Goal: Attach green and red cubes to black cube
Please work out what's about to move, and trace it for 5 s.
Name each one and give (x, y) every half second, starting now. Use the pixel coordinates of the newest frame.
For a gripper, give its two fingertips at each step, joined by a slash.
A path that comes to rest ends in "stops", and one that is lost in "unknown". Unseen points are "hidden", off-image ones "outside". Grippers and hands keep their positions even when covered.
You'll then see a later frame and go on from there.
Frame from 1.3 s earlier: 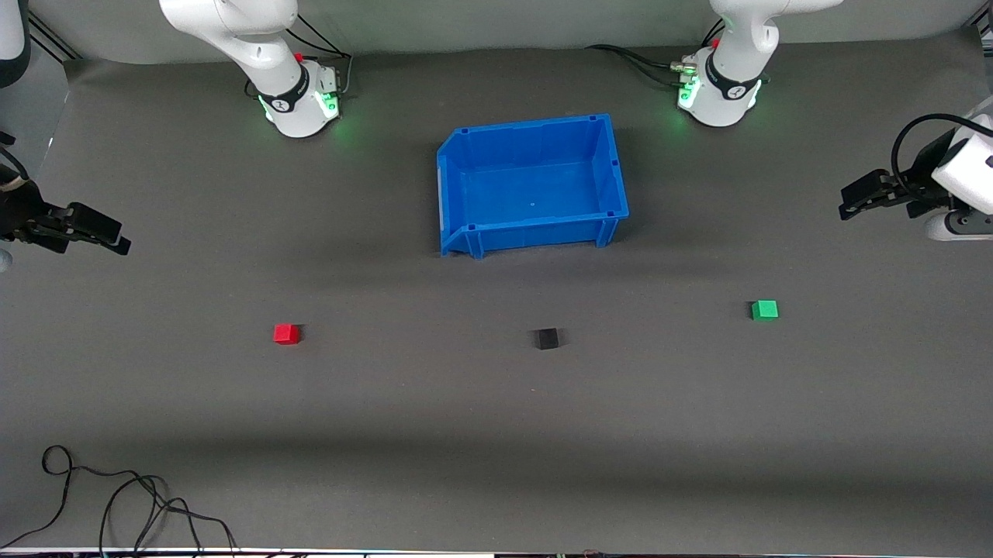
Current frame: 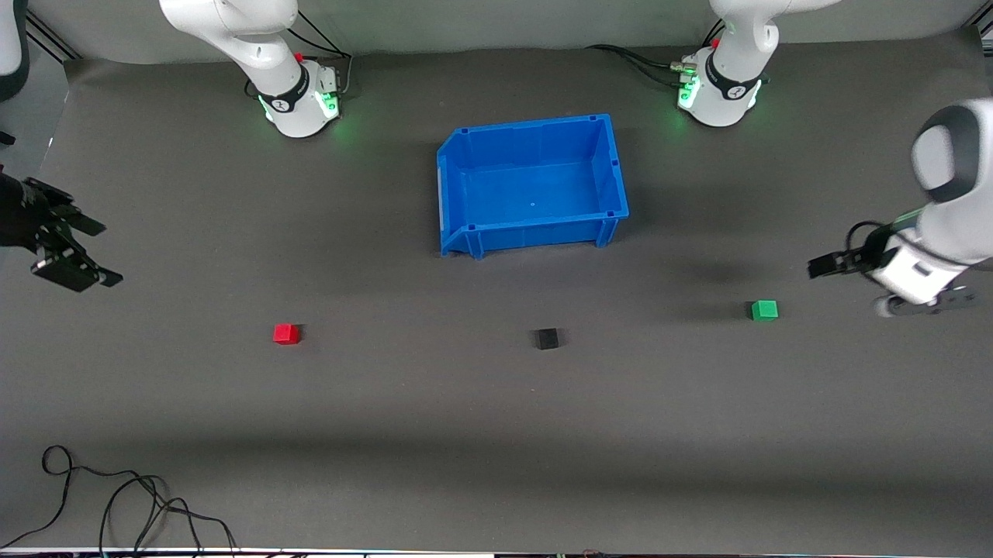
red cube: (285, 333) (285, 333) (285, 333) (285, 334) (285, 334) (289, 337) (321, 343) (399, 339) (467, 332) (497, 330) (517, 333)
green cube: (763, 310) (763, 310) (763, 310) (763, 311) (762, 313) (754, 317) (713, 324) (650, 336) (601, 348) (582, 342) (571, 337)
robot's left gripper: (811, 273)/(860, 266) (766, 302)/(809, 301) (739, 312)/(771, 313) (743, 316)/(771, 317) (750, 317)/(768, 318) (753, 324)/(769, 323) (706, 333)/(719, 322) (649, 349)/(653, 333) (601, 359)/(600, 342) (583, 351)/(581, 335) (574, 345)/(572, 329)
robot's right gripper: (102, 234)/(117, 280) (176, 267)/(178, 316) (247, 297)/(245, 340) (276, 312)/(274, 351) (287, 325)/(286, 344) (286, 328)/(285, 344) (320, 335)/(319, 353) (404, 331)/(402, 350) (471, 324)/(471, 341) (505, 321)/(506, 338) (517, 327)/(518, 344)

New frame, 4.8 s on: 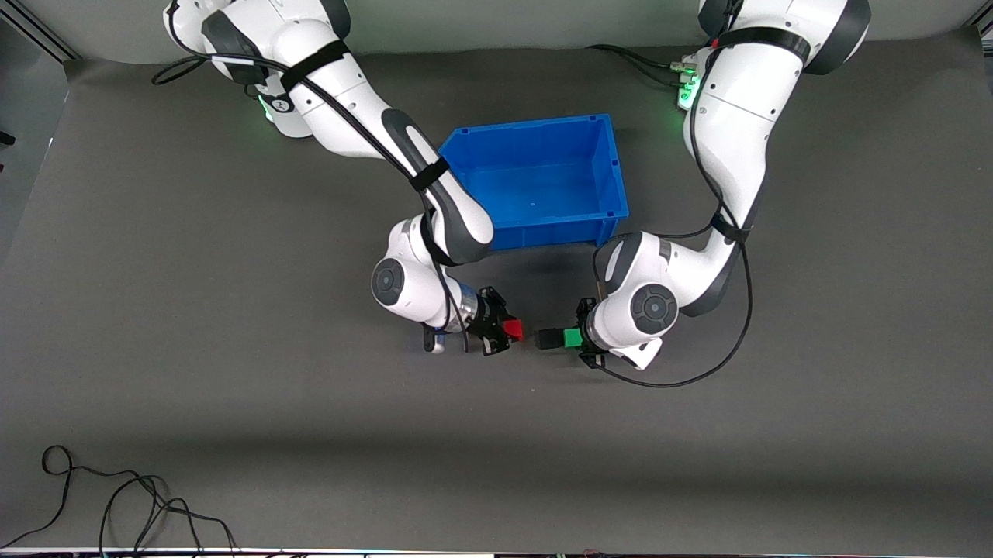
red cube: (512, 329) (523, 339) (529, 338) stops
robot's left gripper: (577, 347)/(575, 330) (573, 344)/(570, 328) (571, 344)/(568, 328) (569, 343)/(567, 327) (588, 362)/(585, 320) (649, 339)/(672, 299) (752, 303)/(793, 278) (814, 249)/(867, 241) (832, 228)/(890, 222) (837, 237)/(896, 231) (834, 237)/(894, 231)
robot's right gripper: (512, 323)/(513, 339) (521, 334)/(522, 351) (528, 332)/(529, 349) (529, 326)/(531, 351) (499, 330)/(504, 371) (379, 321)/(397, 365) (234, 294)/(267, 331) (117, 254)/(161, 279) (68, 255)/(120, 262) (61, 265)/(118, 266) (63, 263)/(120, 264)

